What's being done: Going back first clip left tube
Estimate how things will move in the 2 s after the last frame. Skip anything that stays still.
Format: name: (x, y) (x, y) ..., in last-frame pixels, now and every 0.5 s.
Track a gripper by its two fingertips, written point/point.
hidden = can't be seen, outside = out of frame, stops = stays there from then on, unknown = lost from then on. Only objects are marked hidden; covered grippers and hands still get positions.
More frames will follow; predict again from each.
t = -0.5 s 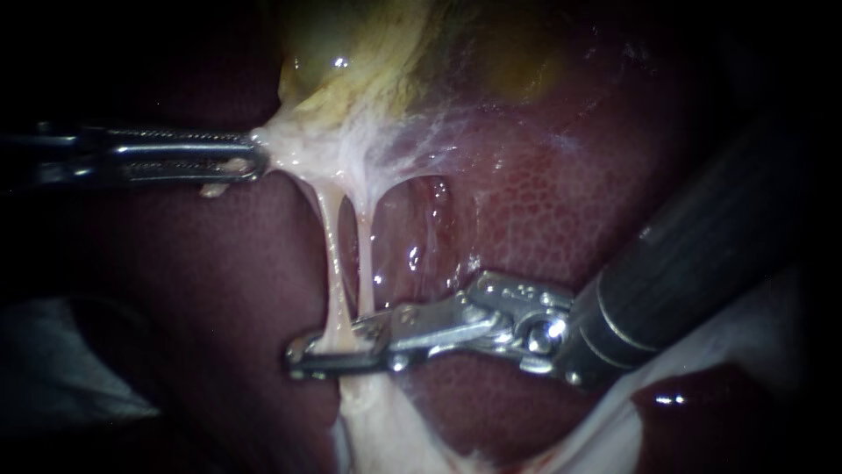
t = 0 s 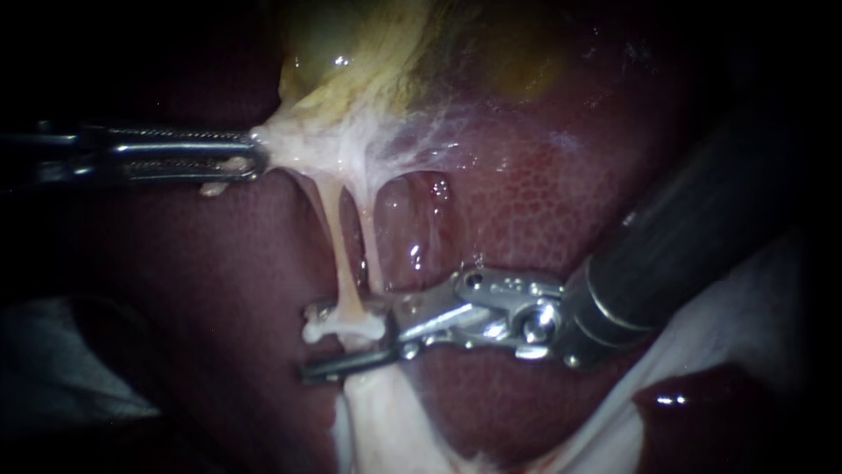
white surgical clip: (343, 327) (346, 320) (343, 323) (354, 332) (365, 341)
left gripper: (262, 137)/(264, 163) (262, 137)/(264, 163) (262, 137)/(264, 163) (281, 147)/(284, 172) (300, 157)/(303, 180)
right gripper: (308, 312)/(303, 374) (354, 270)/(347, 340) (466, 259)/(467, 341) (491, 246)/(490, 328) (516, 232)/(514, 315)

